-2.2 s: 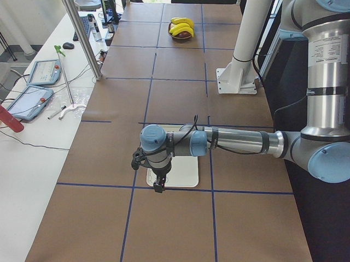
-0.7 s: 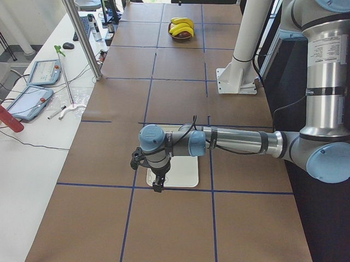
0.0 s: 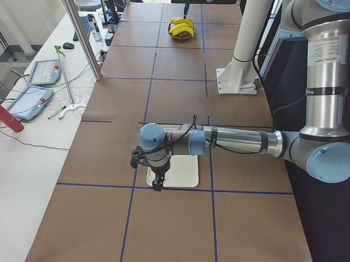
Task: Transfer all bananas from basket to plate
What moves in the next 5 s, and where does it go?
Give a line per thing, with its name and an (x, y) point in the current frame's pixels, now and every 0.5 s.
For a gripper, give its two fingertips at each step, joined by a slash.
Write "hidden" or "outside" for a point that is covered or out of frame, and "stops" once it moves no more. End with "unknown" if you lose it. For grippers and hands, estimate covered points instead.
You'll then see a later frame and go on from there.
yellow banana: (183, 21) (183, 21) (183, 21) (183, 21) (183, 19) (177, 19) (165, 29) (160, 42) (163, 51) (165, 55) (168, 58)
robot's left gripper: (161, 188)/(167, 169) (161, 188)/(167, 169) (162, 188)/(167, 170) (161, 188)/(167, 170) (161, 187)/(167, 169) (153, 183)/(161, 165) (136, 168)/(145, 152) (137, 138)/(143, 123) (143, 99)/(148, 86) (149, 74)/(149, 59) (158, 64)/(157, 51)
robot's right gripper: (185, 20)/(187, 15) (187, 23)/(188, 18) (188, 24)/(188, 21) (188, 24)/(188, 21) (187, 19)/(187, 18) (180, 19)/(181, 18) (168, 28)/(169, 28) (164, 45)/(165, 44) (168, 52)/(169, 53) (171, 59)/(172, 60) (174, 61)/(174, 62)

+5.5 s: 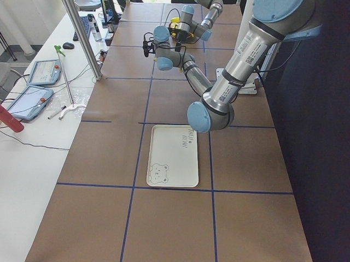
yellow banana: (170, 61) (170, 61) (170, 62) (169, 62) (169, 63) (167, 67) (163, 100) (159, 133) (163, 156) (166, 171) (166, 172)
robot's left gripper: (163, 66)/(162, 53) (163, 65)/(162, 55) (164, 64)/(163, 55) (164, 62)/(163, 57) (164, 62)/(164, 57) (158, 70)/(157, 65) (147, 99)/(145, 95) (152, 140)/(151, 135) (157, 170)/(156, 165) (158, 174)/(157, 167) (156, 171)/(155, 156)
robot's right gripper: (175, 61)/(175, 62) (175, 61)/(175, 63) (175, 61)/(175, 63) (175, 62)/(175, 63) (174, 59)/(175, 61) (170, 54)/(172, 56) (164, 48)/(167, 48) (163, 40)/(165, 36) (164, 27)/(163, 22) (164, 25)/(163, 20) (164, 24)/(163, 19)

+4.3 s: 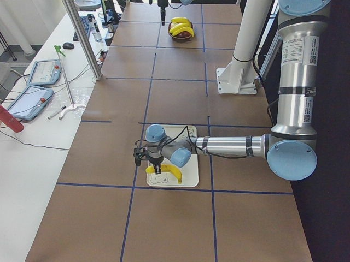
robot's left gripper: (158, 174)/(157, 168) (158, 174)/(157, 161) (152, 162)/(152, 146) (150, 156)/(151, 140) stops
robot's right gripper: (164, 26)/(163, 20) (164, 25)/(163, 20) (169, 21)/(168, 15) (181, 17)/(179, 11) (183, 16)/(184, 11) (182, 18)/(183, 14) (183, 22)/(184, 17) (184, 22)/(185, 19) (184, 22)/(185, 20) (184, 21)/(185, 19) (188, 18)/(188, 16)

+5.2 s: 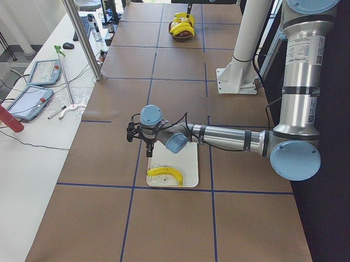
yellow banana: (185, 17) (178, 17) (171, 18) (166, 23) (166, 36) (166, 48) (167, 51) (168, 54) stops
robot's left gripper: (150, 154)/(152, 138) (150, 153)/(152, 137) (144, 141)/(146, 125) (143, 109)/(144, 95) (149, 85)/(146, 71) (153, 68)/(148, 55) (158, 59)/(153, 46) (162, 58)/(158, 46) (165, 59)/(160, 47) stops
robot's right gripper: (188, 18)/(188, 16) (183, 10)/(183, 7) (172, 13)/(172, 11) (165, 32)/(164, 31) (165, 41)/(164, 41) (168, 49)/(168, 49) (172, 53)/(171, 53) stops

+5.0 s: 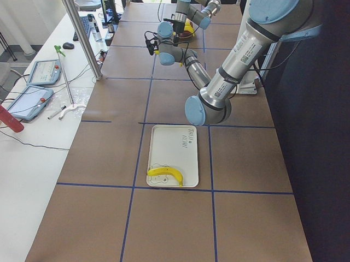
yellow banana: (170, 55) (170, 55) (170, 55) (165, 63) (158, 74) (161, 101) (167, 130) (171, 145) (172, 154) (171, 161) (168, 163)
robot's left gripper: (164, 57)/(161, 49) (164, 56)/(162, 50) (163, 56)/(161, 50) (160, 60)/(158, 55) (152, 76)/(150, 70) (150, 103)/(147, 97) (159, 132)/(158, 126) (164, 151)/(163, 144) (164, 161)/(163, 154) (161, 165)/(159, 155) (155, 163)/(153, 147)
robot's right gripper: (174, 54)/(173, 54) (173, 54)/(173, 54) (174, 52)/(173, 51) (172, 50)/(172, 50) (168, 48)/(168, 47) (163, 44)/(164, 40) (159, 32)/(159, 27) (159, 27)/(158, 22) (159, 27)/(158, 21) (159, 27)/(158, 21) (161, 25)/(161, 20)

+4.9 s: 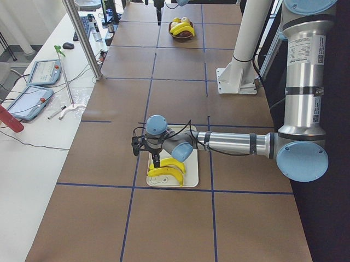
robot's left gripper: (156, 165)/(154, 149) (152, 154)/(151, 138) (150, 151)/(150, 135) stops
robot's right gripper: (160, 26)/(159, 20) (173, 23)/(171, 17) (182, 21)/(181, 16) (185, 25)/(184, 19) (187, 27)/(185, 22) stops

